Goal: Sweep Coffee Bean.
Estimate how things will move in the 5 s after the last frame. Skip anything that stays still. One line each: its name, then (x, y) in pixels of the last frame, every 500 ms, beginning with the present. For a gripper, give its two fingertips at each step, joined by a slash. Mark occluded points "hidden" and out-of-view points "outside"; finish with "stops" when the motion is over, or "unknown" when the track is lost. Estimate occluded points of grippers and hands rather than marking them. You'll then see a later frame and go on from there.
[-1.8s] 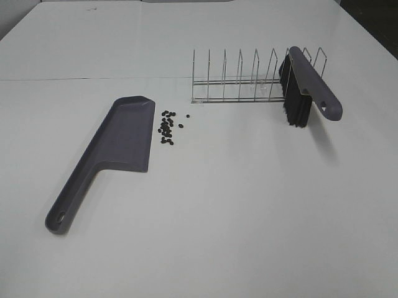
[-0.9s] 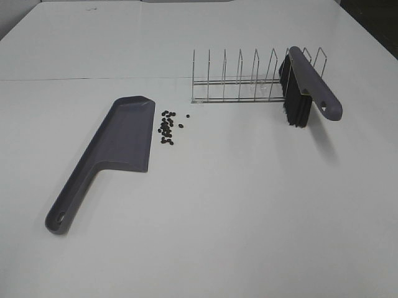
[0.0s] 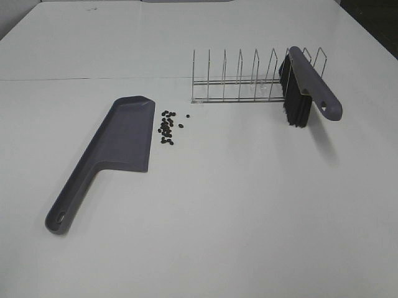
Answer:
left gripper: outside outside outside outside outside outside outside outside (20, 166)/(77, 166) (38, 191)/(89, 192) (51, 195)/(94, 195)

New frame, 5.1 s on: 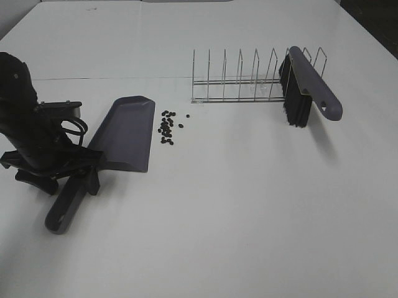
purple-grey dustpan: (111, 152) (111, 152) (105, 142) (99, 132) (98, 131) (98, 136) stops
left gripper: (53, 194)/(94, 194) (53, 195)/(90, 199) (53, 186)/(81, 189) (50, 176)/(72, 179) (47, 173)/(70, 177) stops
right gripper: outside outside outside outside outside outside outside outside outside (287, 53)/(321, 53) (292, 69)/(317, 69)

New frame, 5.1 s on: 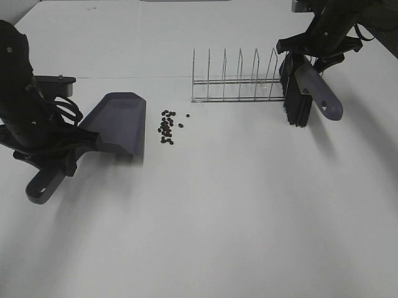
purple-grey dustpan: (98, 137) (98, 137) (98, 137) (103, 144) (109, 148) (116, 151) (122, 153) stops
purple-grey brush with black bristles: (305, 88) (313, 85) (326, 40) (345, 26) (318, 56) (281, 97) (242, 131) (190, 126) (177, 99) (211, 90) (227, 123)
dark coffee beans: (168, 127) (168, 127) (168, 127) (168, 127) (168, 127) (168, 127) (165, 128) (139, 135) (125, 136) stops
left gripper: (47, 172)/(70, 176) (47, 172)/(70, 176) (47, 172)/(70, 176) (53, 183)/(77, 187) (61, 189)/(84, 193) (68, 194)/(91, 198) (75, 197)/(97, 202) stops
right gripper: (293, 73)/(315, 73) (297, 77)/(314, 74) (308, 34)/(329, 29) (325, 17)/(348, 10) (298, 46)/(320, 39) (261, 87)/(280, 81) (221, 122)/(239, 116) (169, 116)/(188, 109) (155, 90)/(175, 83) (189, 83)/(209, 76) (203, 118)/(223, 110)

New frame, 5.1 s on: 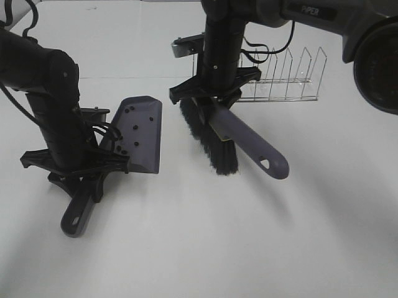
purple-grey brush with black bristles: (229, 128) (180, 137) (204, 79) (297, 36) (353, 69) (348, 98) (335, 113) (329, 103) (324, 97) (318, 91) (314, 87)
right gripper: (205, 123)/(225, 115) (159, 126)/(179, 118) (182, 67)/(203, 59) (272, 20)/(296, 11) (338, 57)/(362, 48) (329, 88)/(353, 78) (315, 106)/(337, 97) (308, 93)/(329, 86) (304, 86)/(327, 80) (300, 79)/(324, 75) (295, 69)/(323, 66)

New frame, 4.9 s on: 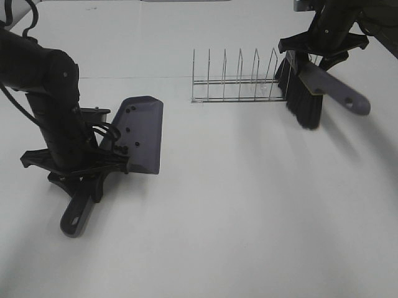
purple-grey dustpan: (122, 153) (125, 145) (129, 138) (141, 147) stops
dark coffee beans: (122, 138) (124, 133) (127, 127) (138, 142) (137, 146) stops
left gripper: (75, 197)/(97, 202) (80, 191)/(102, 195) (85, 184)/(108, 188) (99, 192)/(122, 195) (92, 192)/(136, 191) (32, 145)/(75, 145) outside outside outside outside outside
right gripper: (297, 74)/(322, 71) (292, 54)/(326, 54) (287, 34)/(329, 37) (276, 37)/(319, 37) (278, 37)/(321, 37) (284, 17)/(329, 17) (306, 23)/(357, 23) (360, 106)/(387, 108) outside outside outside

